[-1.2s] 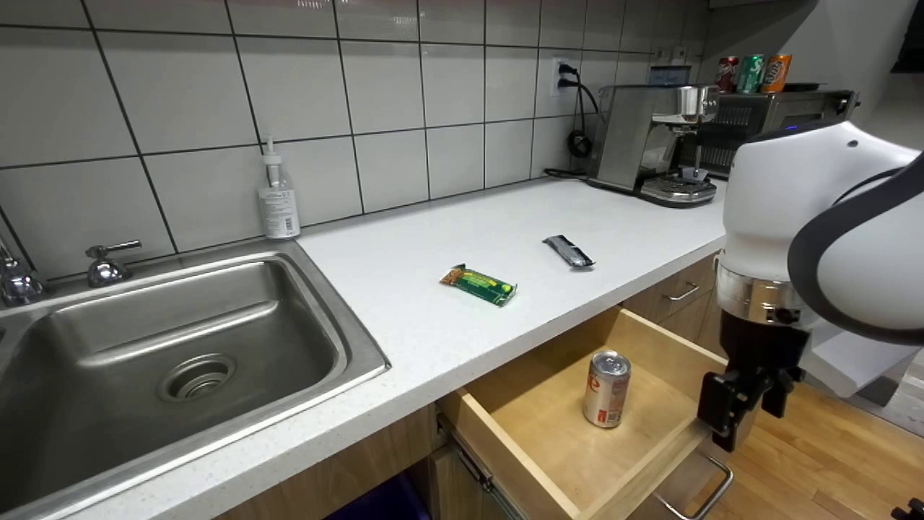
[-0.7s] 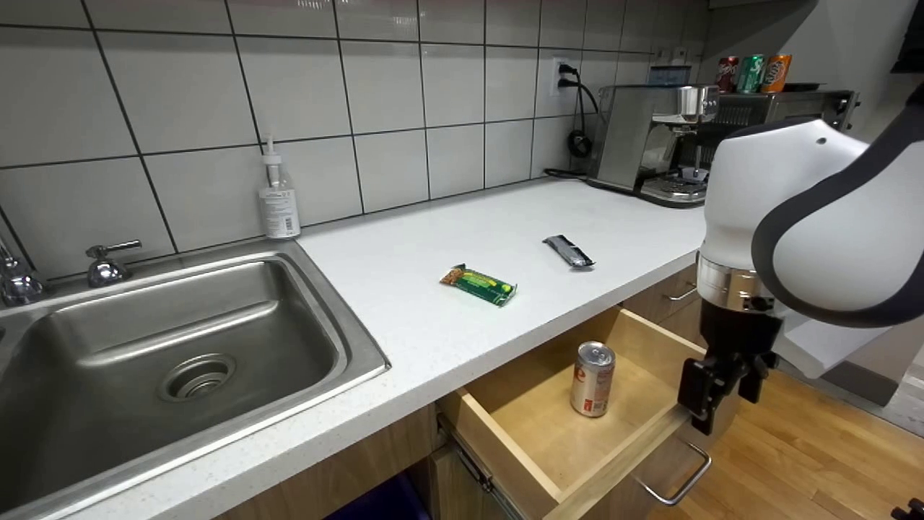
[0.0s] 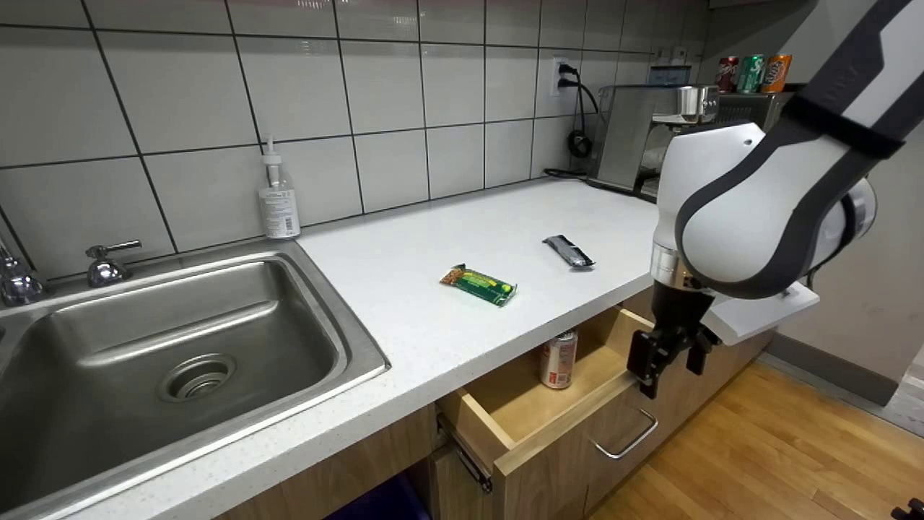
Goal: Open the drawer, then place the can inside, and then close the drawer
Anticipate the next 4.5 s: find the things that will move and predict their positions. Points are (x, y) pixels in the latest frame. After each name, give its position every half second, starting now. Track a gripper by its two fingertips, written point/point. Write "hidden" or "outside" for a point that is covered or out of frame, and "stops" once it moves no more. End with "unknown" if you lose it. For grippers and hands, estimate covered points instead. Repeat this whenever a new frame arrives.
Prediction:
wooden drawer with metal handle: (547, 384) (529, 372) (518, 364) stops
gripper: (692, 372)/(652, 395) (661, 359)/(620, 379) (638, 346)/(598, 365) (634, 345)/(595, 363) (634, 345)/(595, 363) (626, 351)/(585, 370) (644, 352)/(602, 373) (657, 332)/(613, 353) (662, 297)/(617, 318) unknown

